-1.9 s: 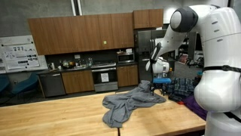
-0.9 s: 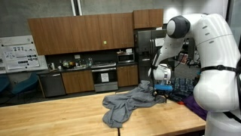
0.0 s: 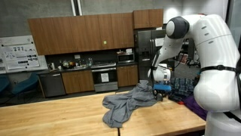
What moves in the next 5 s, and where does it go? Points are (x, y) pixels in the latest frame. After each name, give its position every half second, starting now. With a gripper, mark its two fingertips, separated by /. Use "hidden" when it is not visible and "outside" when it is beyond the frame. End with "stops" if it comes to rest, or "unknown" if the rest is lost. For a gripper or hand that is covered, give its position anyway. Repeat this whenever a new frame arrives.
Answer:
gray hoodie: (129, 102) (130, 103) (130, 103) (133, 104) (136, 105) (138, 106) (138, 106) (139, 107) (141, 107) (144, 108) (145, 108)
gripper: (162, 101)/(157, 100) (159, 100)/(157, 100) (163, 101)/(162, 101) (170, 100)/(168, 99) (174, 96)/(172, 96) (176, 93)/(174, 93) (177, 92)/(174, 92) (178, 92)/(176, 92) (180, 93)/(178, 92) (181, 92)/(178, 92) (183, 91)/(174, 88)

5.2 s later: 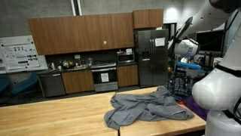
gripper: (183, 89)/(172, 87) (175, 87)/(164, 86) (163, 87)/(154, 87) (152, 81)/(144, 83) (147, 78)/(140, 82) (148, 78)/(141, 82) (148, 78)/(141, 82) (144, 80)/(137, 84) (132, 84)/(128, 90) (127, 87)/(123, 92) (125, 87)/(122, 92)

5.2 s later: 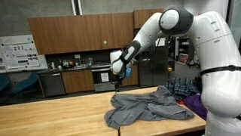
gripper: (121, 85)/(118, 91) (114, 86)/(112, 93) (111, 91)/(110, 98) (113, 92)/(112, 99) (118, 92)/(115, 98) (116, 93)/(113, 100) (116, 96)/(113, 102) (116, 99)/(114, 104) stops

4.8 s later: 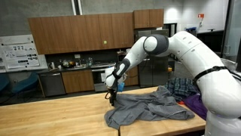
gripper: (115, 100)/(113, 106) (117, 100)/(114, 105) (117, 98)/(115, 103) (117, 98)/(115, 103) (117, 100)/(114, 105) (117, 101)/(114, 106) (118, 102)/(115, 106) (117, 103)/(116, 105) (115, 102)/(115, 102) (109, 96)/(108, 96) (101, 90)/(100, 90)

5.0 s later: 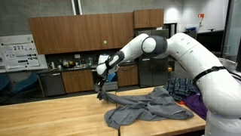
gripper: (101, 90)/(100, 90) (96, 87)/(95, 88) (99, 85)/(96, 89) (101, 92)/(99, 97) (103, 98)/(103, 102) (103, 101)/(106, 105) (103, 106)/(107, 109) (102, 105)/(107, 108) (98, 105)/(102, 109) stops

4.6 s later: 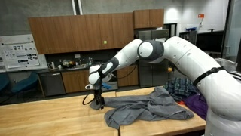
gripper: (98, 105)/(102, 108) (96, 103)/(100, 108) (92, 101)/(97, 107) (93, 102)/(97, 108) (92, 102)/(96, 107) (93, 102)/(97, 108) (95, 103)/(99, 108) (95, 100)/(97, 106) (98, 100)/(100, 107) (101, 105)/(103, 113) (104, 110)/(107, 118)

